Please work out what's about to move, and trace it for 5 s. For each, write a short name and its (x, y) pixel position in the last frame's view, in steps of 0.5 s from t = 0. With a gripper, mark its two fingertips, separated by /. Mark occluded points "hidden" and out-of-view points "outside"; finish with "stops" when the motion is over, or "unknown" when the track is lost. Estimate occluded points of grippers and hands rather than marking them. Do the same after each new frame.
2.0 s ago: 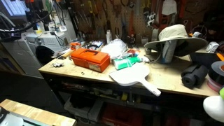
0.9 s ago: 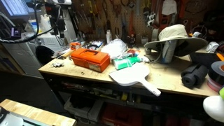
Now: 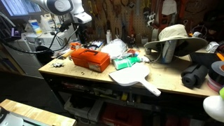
gripper: (86, 47)/(87, 41) (87, 48)/(89, 42) (92, 51)/(94, 44) (93, 52)/(96, 45) (92, 53)/(96, 46) (94, 52)/(98, 46) (95, 52)/(99, 45) (94, 51)/(98, 44) (94, 51)/(97, 45) (95, 50)/(96, 48) (95, 50)/(95, 49)

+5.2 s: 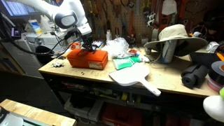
orange toolbox: (87, 59) (79, 59) (80, 56) (86, 51) (90, 43) (90, 38) (90, 36) (95, 38) (99, 43) (104, 46) (104, 49)
gripper: (91, 51)/(92, 50) (84, 51)/(85, 50) (85, 48)/(86, 47) (90, 42)/(91, 41) (93, 34)/(94, 33) (93, 29)/(93, 27) (94, 27)/(95, 25) (97, 27)/(99, 26) (101, 33)/(103, 31) (106, 37)/(107, 36) (106, 39)/(107, 38)

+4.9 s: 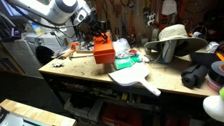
orange toolbox: (104, 49) (104, 52) (105, 52) (106, 51) (104, 51) (104, 52) (104, 52) (104, 52) (103, 53) (102, 54) (101, 54)
gripper: (106, 39)/(107, 37) (108, 43)/(109, 42) (113, 41)/(115, 40) (110, 41)/(112, 40) (107, 42)/(109, 41) (107, 43)/(108, 42) (107, 43)/(109, 42) (107, 43)/(108, 42) (105, 44)/(106, 43) (104, 45)/(106, 43) (103, 39)/(108, 33)

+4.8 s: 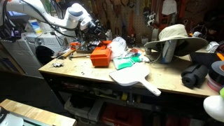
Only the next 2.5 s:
gripper: (104, 42)/(108, 38) (97, 39)/(105, 31) (90, 43)/(98, 35) (87, 41)/(94, 33) (82, 39)/(88, 31) (69, 43)/(76, 37)

